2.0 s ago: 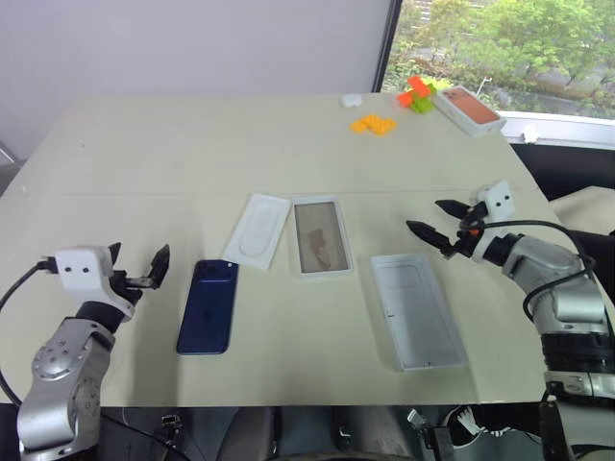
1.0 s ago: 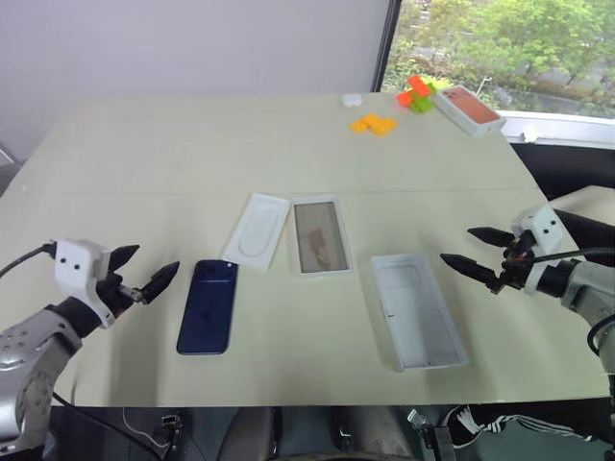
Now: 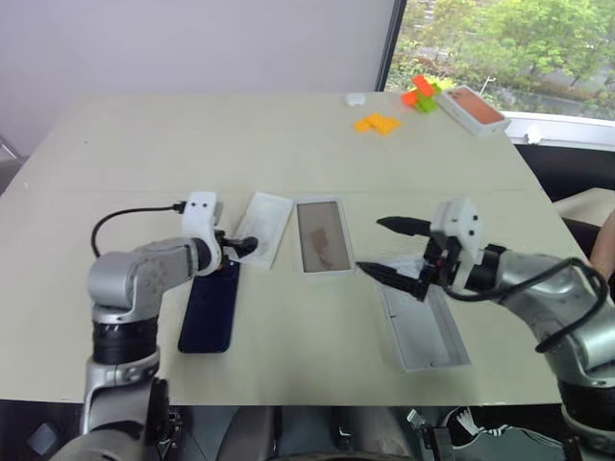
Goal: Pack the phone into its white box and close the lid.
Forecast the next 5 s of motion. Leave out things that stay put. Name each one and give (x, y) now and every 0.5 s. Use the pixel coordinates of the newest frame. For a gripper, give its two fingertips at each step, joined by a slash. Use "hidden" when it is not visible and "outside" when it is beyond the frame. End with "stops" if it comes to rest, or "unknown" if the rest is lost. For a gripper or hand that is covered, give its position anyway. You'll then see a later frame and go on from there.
white insert tray: (258, 230) (258, 230) (260, 222) (263, 210) (317, 214) (295, 221) (305, 214) (336, 221) (335, 215) (318, 225) (323, 228)
left gripper: (236, 242)/(258, 241) (242, 236)/(253, 232) (243, 235)/(247, 231) (245, 221)/(248, 217) (295, 228)/(299, 224) (276, 233)/(279, 229) (286, 226)/(289, 223) (316, 232)/(319, 228) (314, 227)/(318, 223) (299, 233)/(302, 230) (304, 236)/(307, 233)
right gripper: (356, 262)/(376, 221) (338, 280)/(357, 237) (332, 280)/(351, 236) (335, 281)/(354, 237) (358, 274)/(378, 233) stops

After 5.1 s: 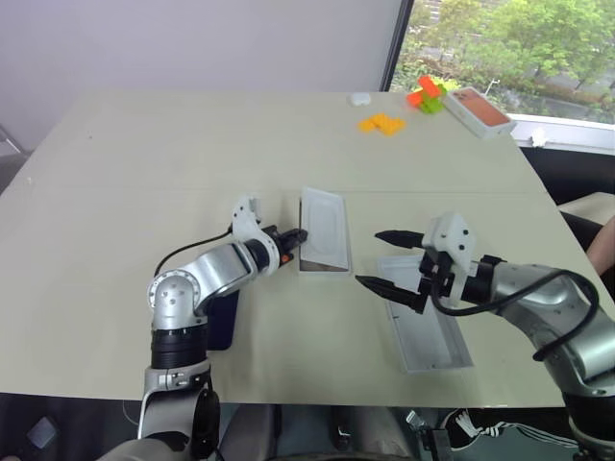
left gripper: (306, 236)/(308, 233) (299, 240)/(321, 225) (263, 221)/(281, 207) (230, 220)/(254, 215) (212, 221)/(241, 227) (194, 229)/(226, 238) (170, 242)/(205, 251) (128, 271)/(165, 278) (120, 294)/(142, 298) (136, 301)/(151, 303) (147, 304)/(174, 304)
right gripper: (355, 276)/(374, 234) (353, 277)/(373, 234) (347, 273)/(366, 231) (334, 259)/(347, 235) (322, 248)/(327, 241) (321, 240)/(324, 237) (324, 224)/(325, 222) (319, 263)/(320, 260) (300, 289)/(301, 286) (279, 299)/(280, 296) (255, 302)/(256, 300)

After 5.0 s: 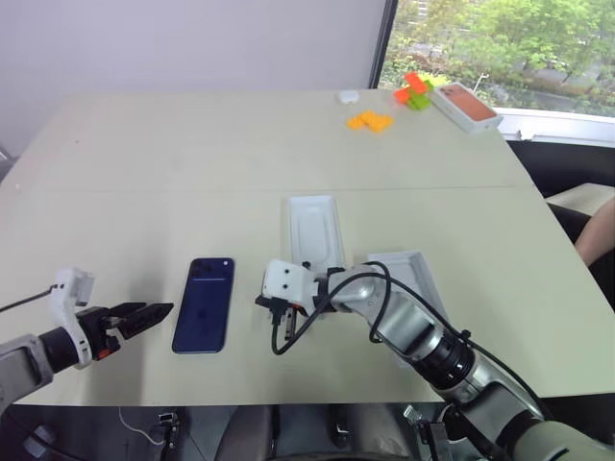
dark blue phone: (209, 305) (209, 305) (208, 305) (208, 304) (211, 306) (214, 296) (242, 248) (316, 218) (315, 219) (314, 229) (315, 231)
left gripper: (147, 304)/(174, 304) (176, 298)/(191, 289) (188, 303)/(204, 293) (199, 304)/(213, 296) (216, 309)/(227, 305) (220, 308)/(225, 305) (249, 263)/(253, 260) (319, 232)/(323, 229) (318, 232)/(322, 230) (316, 240)/(321, 238) (317, 241)/(322, 239)
right gripper: (255, 302)/(256, 300) (248, 297)/(249, 294) (236, 298)/(237, 295) (233, 296)/(234, 293) (235, 294)/(236, 291) (252, 277)/(253, 274) (311, 245)/(312, 243) (347, 247)/(348, 245) (349, 248)/(350, 246) (350, 249)/(351, 247) (353, 255)/(354, 254)

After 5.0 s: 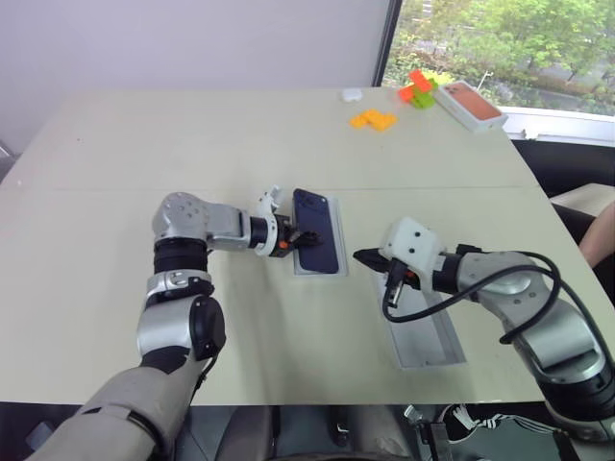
white insert tray: (319, 234) (319, 234) (319, 234) (321, 235) (321, 235) (323, 236) (321, 236) (320, 237) (318, 244) (317, 256) (316, 264)
dark blue phone: (315, 231) (314, 234) (318, 230) (321, 236) (320, 237) (322, 237) (320, 237) (320, 238) (318, 245) (317, 256) (315, 264)
white box base: (319, 236) (319, 236) (319, 236) (322, 237) (322, 238) (322, 238) (322, 238) (321, 239) (319, 246) (318, 258) (316, 266)
left gripper: (317, 241)/(322, 239) (307, 242)/(332, 226) (296, 230)/(315, 215) (297, 238)/(319, 226) (269, 225)/(290, 217) (221, 215)/(243, 218) (250, 231)/(254, 232) (277, 242)/(280, 243) (291, 261)/(294, 263) (289, 281)/(291, 282) (283, 288)/(285, 290)
right gripper: (353, 255)/(354, 254) (352, 257)/(353, 255) (352, 258)/(353, 256) (349, 259)/(350, 257) (349, 258)/(350, 256) (355, 251)/(356, 249) (363, 234)/(365, 232) (349, 233)/(351, 230) (344, 250)/(346, 247) (347, 263)/(349, 260) (352, 266)/(354, 262)

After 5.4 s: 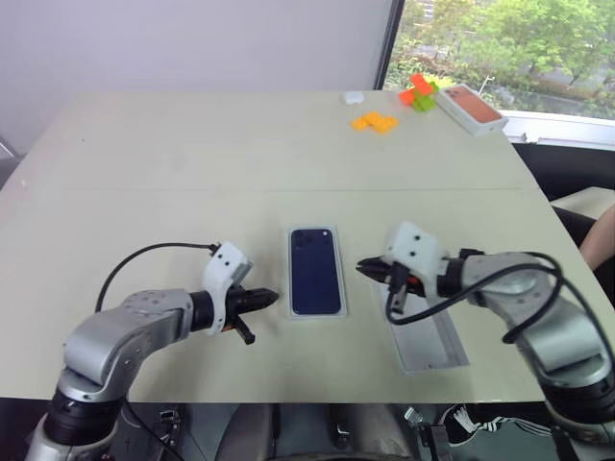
white box lid with blue phone picture: (418, 313) (418, 313) (418, 313) (426, 313) (422, 279) (309, 239) (288, 248) (276, 265) (273, 270) (281, 275) (284, 273)
left gripper: (278, 294)/(280, 296) (280, 276)/(282, 278) (288, 279)/(290, 280) (311, 301)/(313, 303) (285, 256)/(287, 258) (224, 241)/(226, 243) (228, 244)/(229, 246) (256, 249)/(258, 252) (263, 244)/(265, 247) (276, 244)/(278, 247) (279, 245)/(281, 248)
right gripper: (356, 269)/(357, 263) (390, 284)/(406, 262) (436, 307)/(456, 292) (441, 310)/(445, 310) (437, 274)/(441, 276) (325, 244)/(329, 246) (303, 256)/(307, 259) (292, 268)/(296, 270) (270, 275)/(288, 274) (277, 270)/(292, 268) (283, 267)/(293, 265)

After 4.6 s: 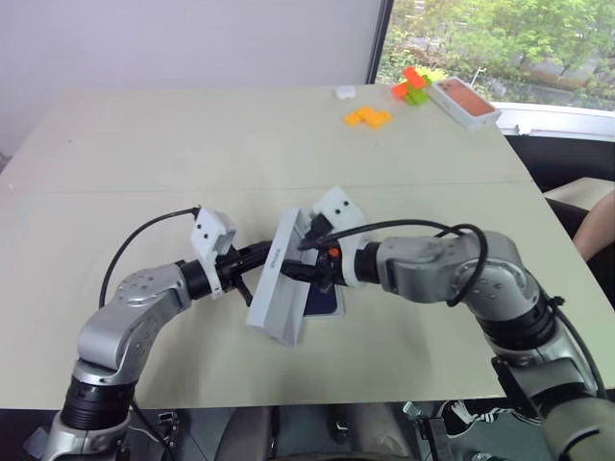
white box lid with blue phone picture: (283, 277) (283, 272) (282, 268) (281, 264) (284, 259) (275, 261) (279, 267) (293, 280) (290, 281) (296, 280) (299, 275)
left gripper: (280, 244)/(282, 247) (279, 245)/(281, 248) (278, 246)/(280, 249) (277, 248)/(279, 251) (268, 253)/(270, 255) (261, 256)/(263, 257) (271, 255)/(273, 258) (301, 257)/(303, 260) (242, 230)/(244, 231) (258, 273)/(260, 275) (269, 260)/(271, 263)
right gripper: (280, 268)/(293, 266) (283, 268)/(293, 265) (287, 270)/(293, 267) (290, 272)/(293, 269) (290, 261)/(292, 259) (280, 255)/(283, 253) (299, 248)/(300, 247) (350, 243)/(351, 241) (353, 242)/(354, 240) (348, 247)/(349, 244) (325, 260)/(326, 257)

